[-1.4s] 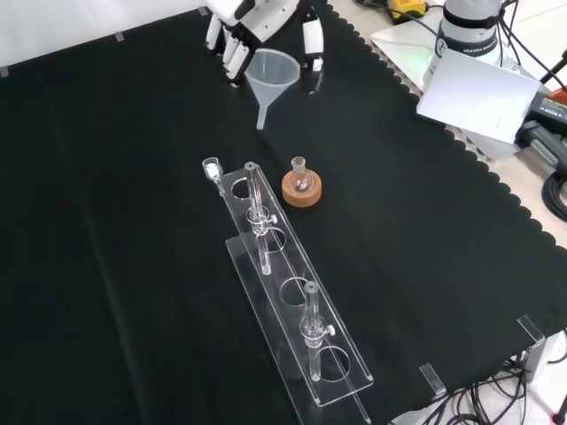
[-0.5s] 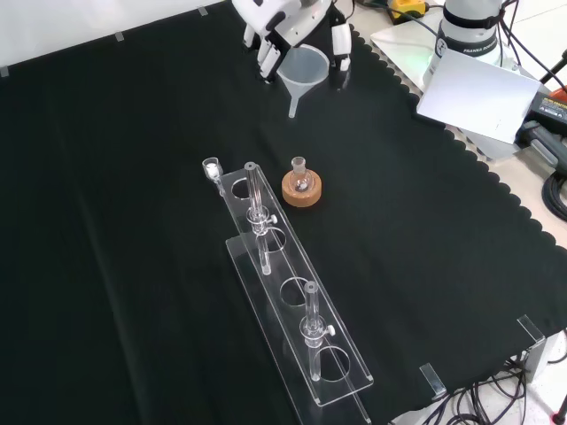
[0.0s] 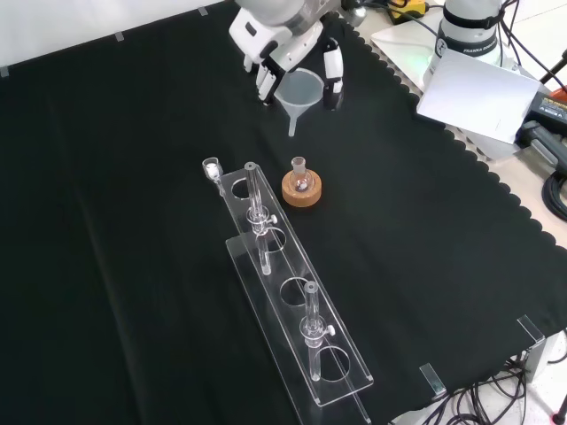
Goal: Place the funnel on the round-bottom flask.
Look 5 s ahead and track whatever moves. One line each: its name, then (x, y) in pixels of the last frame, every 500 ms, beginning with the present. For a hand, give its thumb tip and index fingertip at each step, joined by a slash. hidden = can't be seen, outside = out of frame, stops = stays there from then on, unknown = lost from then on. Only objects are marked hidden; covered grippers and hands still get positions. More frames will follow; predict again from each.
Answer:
translucent plastic funnel: (298, 96) (298, 104) (298, 112) (299, 117) (300, 121) (301, 127) (302, 131) (301, 133) stops
white five-fingered robot hand: (332, 107)/(267, 103) (332, 115)/(267, 112) (331, 122)/(267, 120) (332, 126)/(269, 127) (334, 130)/(271, 131) (335, 135)/(272, 137) (334, 139)/(272, 141) (333, 141)/(271, 142) stops

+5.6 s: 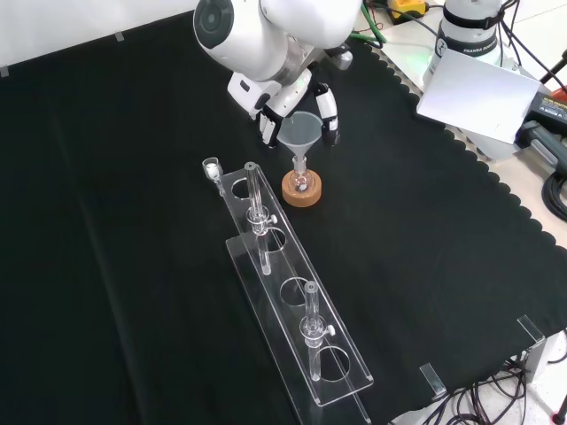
white five-fingered robot hand: (331, 144)/(271, 146) (332, 147)/(272, 148) (334, 149)/(274, 151) (333, 148)/(272, 151) (332, 149)/(271, 153) (332, 150)/(270, 156) (333, 151)/(270, 158) (331, 151)/(267, 158) (329, 152)/(265, 159) (332, 151)/(261, 159) (337, 140)/(256, 148)

